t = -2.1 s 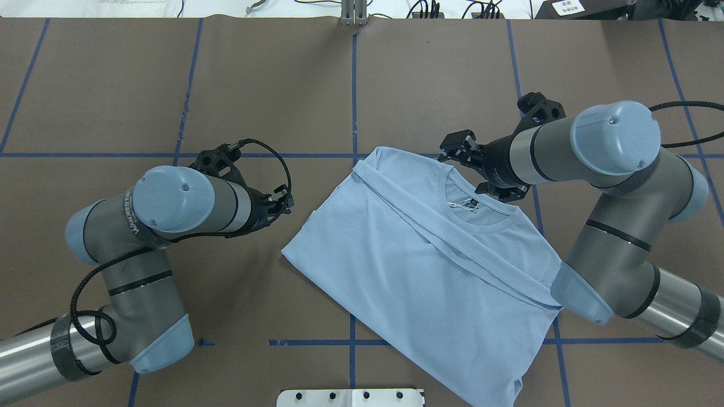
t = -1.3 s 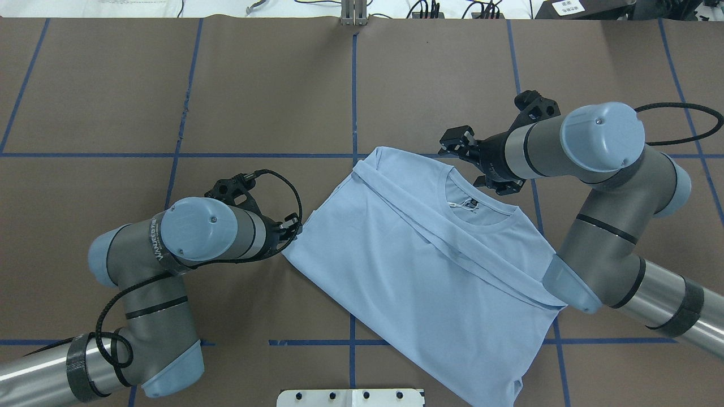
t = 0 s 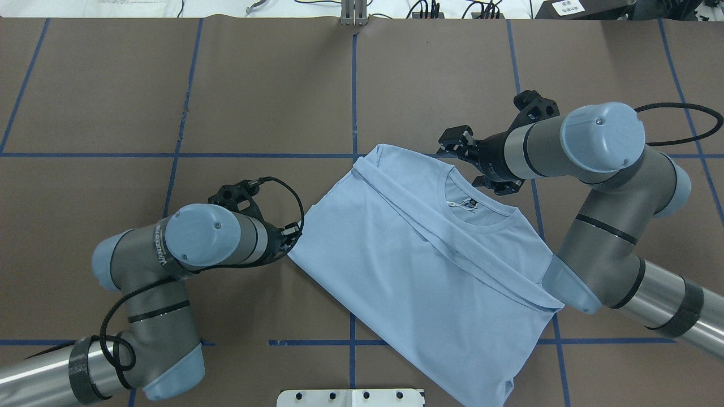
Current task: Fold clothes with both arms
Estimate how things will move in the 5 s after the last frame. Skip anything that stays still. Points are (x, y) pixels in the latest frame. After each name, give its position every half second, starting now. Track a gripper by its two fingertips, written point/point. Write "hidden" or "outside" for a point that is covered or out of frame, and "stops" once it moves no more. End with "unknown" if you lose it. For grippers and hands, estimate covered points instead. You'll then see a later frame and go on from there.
light blue T-shirt: (432, 263) (380, 238) (356, 203) (344, 185) stops
robot's left gripper: (285, 245)/(286, 244) (250, 163)/(250, 162) (275, 94)/(276, 94) (277, 71)/(277, 70) (278, 77)/(288, 73) (266, 92)/(276, 87) stops
robot's right gripper: (440, 153)/(473, 181) (419, 152)/(448, 178) (409, 152)/(437, 178) (405, 157)/(433, 182) (380, 190)/(415, 205) (365, 232)/(398, 224) (353, 265)/(382, 247) (357, 285)/(380, 267) (366, 281)/(383, 268) (373, 273)/(374, 272) (398, 273)/(399, 273)

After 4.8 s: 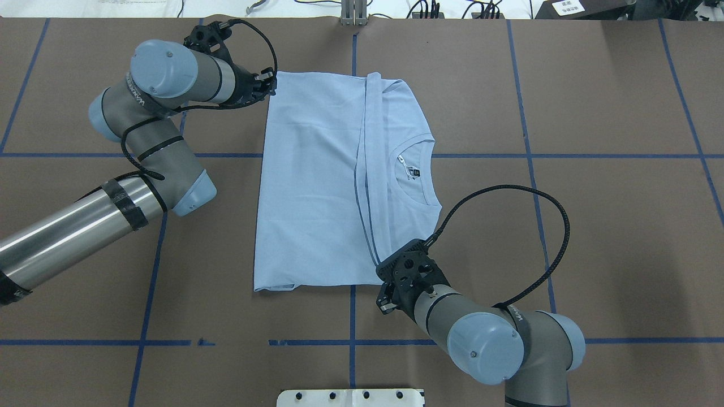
light blue T-shirt: (344, 183) (349, 188) (351, 190) (353, 192) stops
robot's right gripper: (390, 273)/(391, 272) (411, 276)/(412, 276) (439, 284)/(444, 282) (440, 274)/(447, 272) (394, 250)/(401, 247) (391, 236)/(399, 232) (389, 243)/(404, 235) (397, 241)/(400, 240) (402, 237)/(402, 237) (425, 237)/(425, 237) (433, 239)/(434, 239)

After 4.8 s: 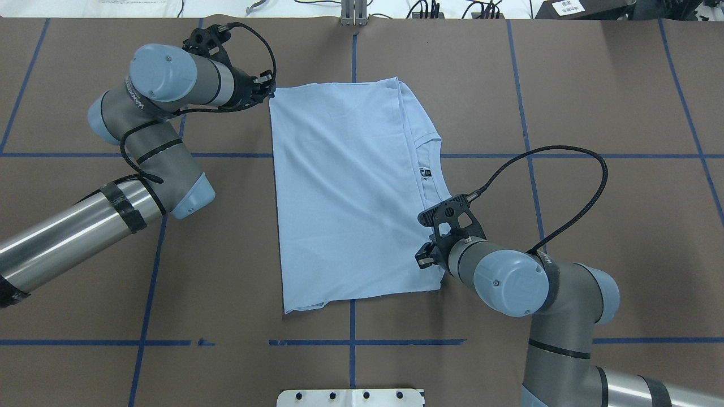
robot's left gripper: (262, 99)/(273, 94) (262, 99)/(273, 94) (262, 99)/(273, 94) (262, 99)/(273, 94) (262, 99)/(273, 94) (261, 100)/(272, 95) (261, 100)/(272, 95) (261, 100)/(272, 95) (265, 101)/(276, 95) (282, 140)/(293, 132) (284, 223)/(297, 211)
robot's right gripper: (434, 239)/(434, 239) (423, 242)/(440, 235) (413, 245)/(445, 244) (414, 252)/(445, 261) (421, 261)/(451, 275) (426, 263)/(455, 277) (432, 267)/(445, 273) (433, 270)/(434, 271) (435, 271)/(437, 272) (441, 279)/(442, 279) (441, 280)/(442, 281)

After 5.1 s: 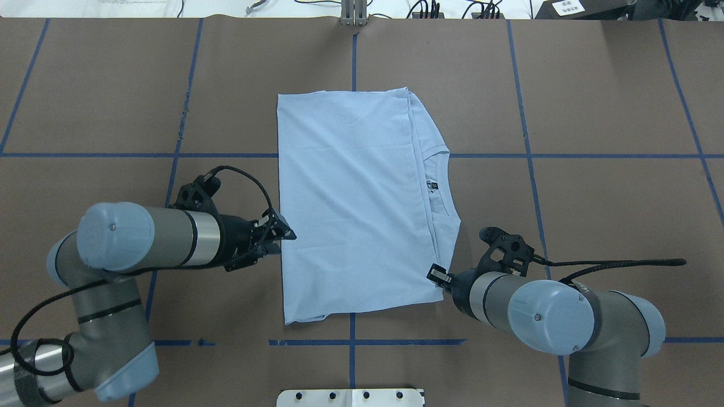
robot's left gripper: (282, 250)/(296, 237) (283, 320)/(301, 305) (282, 331)/(301, 316) (284, 332)/(302, 318) (287, 335)/(302, 322) (296, 327)/(296, 327) (295, 325)/(296, 325) (282, 331)/(298, 319) (280, 326)/(296, 315) (291, 322)/(303, 313) (299, 317)/(300, 316)

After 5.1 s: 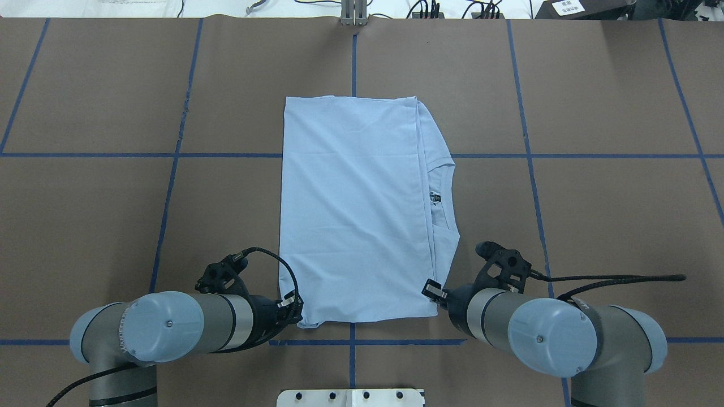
light blue T-shirt: (366, 211) (376, 232) (378, 229) (380, 208) (380, 195) (380, 181) (381, 173) stops
robot's left gripper: (299, 317)/(300, 316) (296, 322)/(297, 321) (293, 313)/(294, 312) (309, 236)/(310, 235) (305, 180)/(306, 179) (304, 148)/(305, 147) (307, 123)/(308, 123) (313, 114)/(314, 113) (303, 106)/(311, 101) (272, 88)/(304, 68) (260, 99)/(294, 83)
robot's right gripper: (435, 295)/(437, 296) (440, 330)/(441, 331) (442, 316)/(443, 317) (452, 262)/(453, 263) (445, 189)/(447, 190) (439, 147)/(440, 148) (439, 127)/(440, 128) (438, 125)/(439, 126) (443, 120)/(445, 121) (443, 66)/(470, 84) (433, 82)/(466, 101)

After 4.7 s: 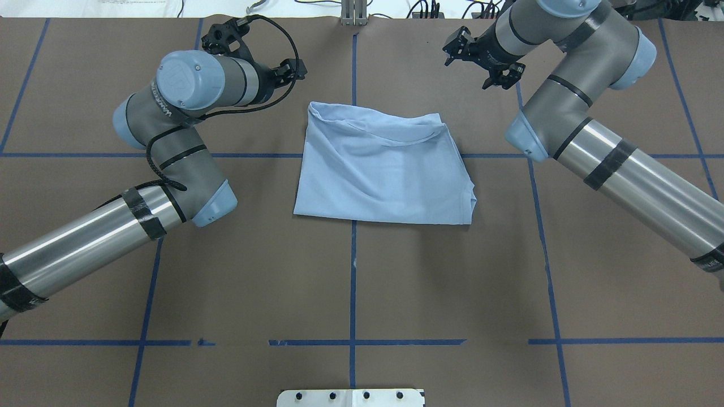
robot's left gripper: (268, 93)/(301, 75) (258, 100)/(292, 85) (252, 103)/(286, 88) (248, 97)/(282, 81) (243, 87)/(276, 70) (247, 86)/(280, 69) (304, 124)/(334, 105) (359, 135)/(360, 134) (356, 130)/(356, 130) (312, 68)/(313, 68) (260, 40)/(260, 40)
robot's right gripper: (447, 65)/(480, 85) (414, 108)/(436, 119) (384, 144)/(384, 144) (382, 144)/(382, 144) (413, 104)/(413, 104) (474, 58)/(474, 58) (510, 52)/(510, 52) (530, 61)/(530, 61) (532, 64)/(532, 64) (527, 72)/(527, 72) (551, 62)/(551, 62)

